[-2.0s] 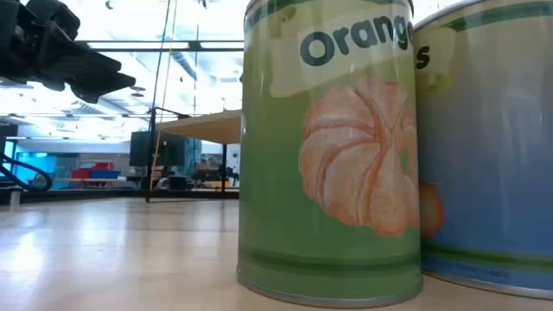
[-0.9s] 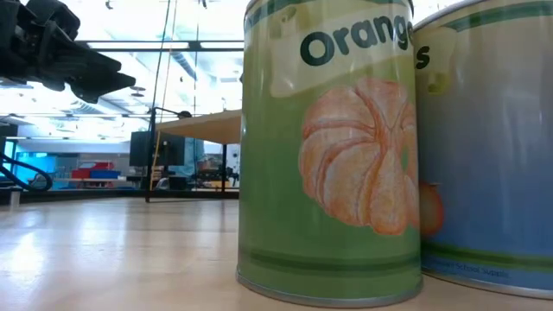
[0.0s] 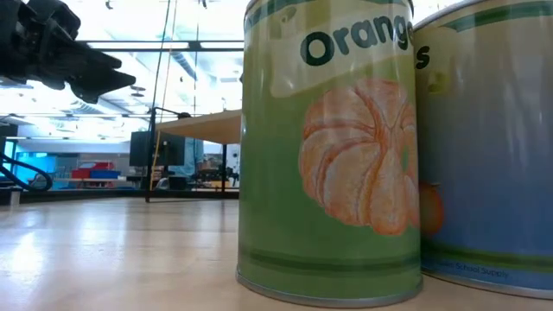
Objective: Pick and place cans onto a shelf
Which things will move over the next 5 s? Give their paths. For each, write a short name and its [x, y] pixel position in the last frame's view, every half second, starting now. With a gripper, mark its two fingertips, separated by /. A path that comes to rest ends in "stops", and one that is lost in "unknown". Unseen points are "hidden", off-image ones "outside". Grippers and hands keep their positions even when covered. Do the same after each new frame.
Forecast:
robot's left gripper: [135, 79]/[122, 62] [135, 64]/[126, 27] [135, 24]/outside [138, 15]/outside outside outside outside outside outside outside [299, 63]/outside
robot's right gripper: [434, 71]/[424, 96] [428, 67]/[420, 91] [427, 29]/[418, 60] [435, 9]/[423, 44] outside/[432, 17] outside/[435, 28] outside/[437, 37] outside/[457, 20] outside/[486, 8] outside/[489, 13] outside/[481, 17]

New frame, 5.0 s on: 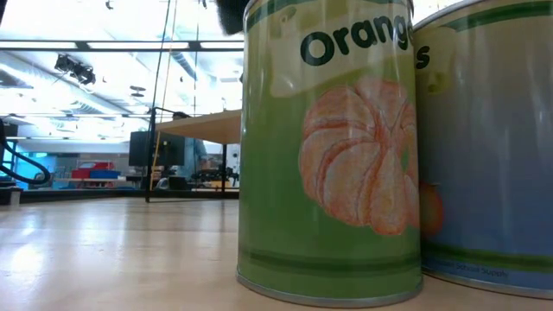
green oranges can: [329, 147] [324, 146] [319, 144] [310, 143] [288, 139] [286, 151] [258, 160] [234, 165] [194, 155] [153, 168] [161, 168]
robot's left gripper: [299, 63]/outside [283, 92]/[302, 37] [283, 92]/[293, 62] [288, 79]/[289, 76] [284, 76]/[284, 76] [295, 84]/[295, 84] [269, 112]/[269, 112] [246, 118]/[246, 118] [203, 109]/[203, 109] [172, 138]/[172, 138] [181, 137]/[177, 135]
robot's right gripper: outside/[481, 17] outside/[479, 18] outside/[479, 18] outside/[479, 18] outside/[479, 17] outside/[479, 16] outside/[479, 16] outside/[476, 11] outside/[469, 12] outside/[455, 17] outside/[445, 22]

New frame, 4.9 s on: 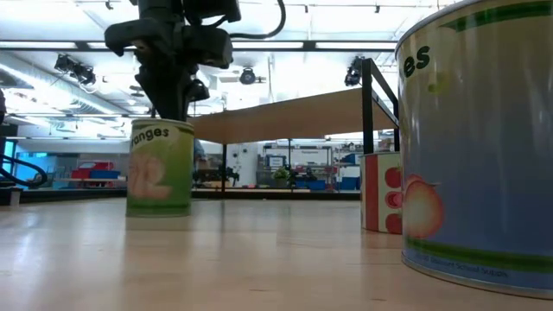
green oranges can: [161, 168] [161, 168] [161, 168] [161, 168] [161, 168] [161, 168] [160, 168] [157, 166] [166, 109] [200, 73] [226, 70]
robot's left gripper: [180, 137]/[178, 136] [200, 120]/[193, 111] [197, 121]/[177, 93] [195, 123]/[170, 97] [196, 122]/[167, 101] [192, 137]/[157, 123] [187, 153]/[146, 143] [178, 157]/[142, 150] [186, 101]/[149, 82] [222, 53]/[199, 35] [231, 75]/[220, 70]
robot's right gripper: outside/[446, 22] outside/[443, 20] outside/[440, 21] outside/[439, 21] outside/[437, 22] outside/[435, 19] outside/[435, 18] outside/[435, 19] outside/[435, 19] outside/[434, 18] outside/[430, 21]

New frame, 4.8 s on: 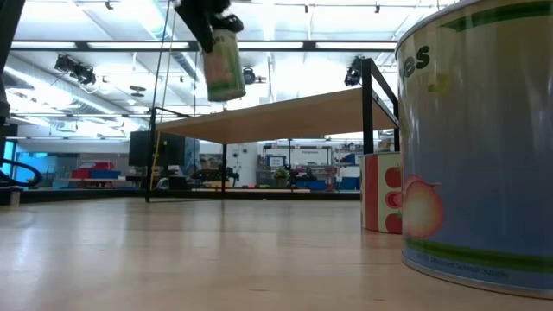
green oranges can: [223, 66] [230, 75] [238, 85] [241, 89] [241, 89] [241, 89] [241, 89] [242, 89] [254, 92] [268, 95] [273, 97]
robot's left gripper: [229, 65]/[212, 55] [235, 84]/[223, 76] [247, 87]/[232, 80] [253, 75]/[243, 69] [261, 49]/[262, 37] [235, 47]/[237, 30] [214, 77]/[214, 64] [220, 103]/[221, 97] [234, 99]/[238, 92] [244, 102]/[252, 97] [248, 105]/[255, 104]
robot's right gripper: outside/[432, 19] outside/[427, 23] outside/[426, 24] outside/[426, 23] outside/[427, 22] outside/[432, 19] outside/[414, 18] outside/[368, 28] [352, 17]/[356, 43] stops

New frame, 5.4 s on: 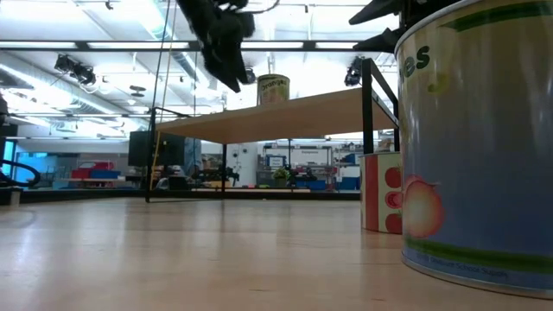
robot's left gripper: [239, 91]/[247, 82] [251, 58]/[259, 36] [262, 71]/[270, 40] [262, 79]/[271, 43] [255, 69]/[251, 13] [222, 43]/outside [178, 14]/outside outside outside outside outside
robot's right gripper: [349, 21]/[353, 45] [347, 7]/[352, 29] outside/[349, 21] outside/[353, 23] outside/[360, 10] outside outside outside outside outside outside

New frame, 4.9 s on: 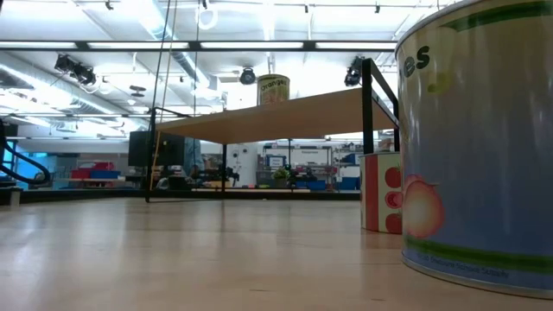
blue peaches can: [499, 145] [499, 145] [499, 145] [499, 145] [499, 145] [499, 145] [445, 148] [420, 149] stops
robot's left gripper: outside outside [427, 39]/outside [423, 69]/outside [454, 8]/outside [408, 82]/[485, 23] [365, 98]/[406, 66] [364, 52]/outside [370, 35]/outside [375, 63]/outside [375, 83]/outside

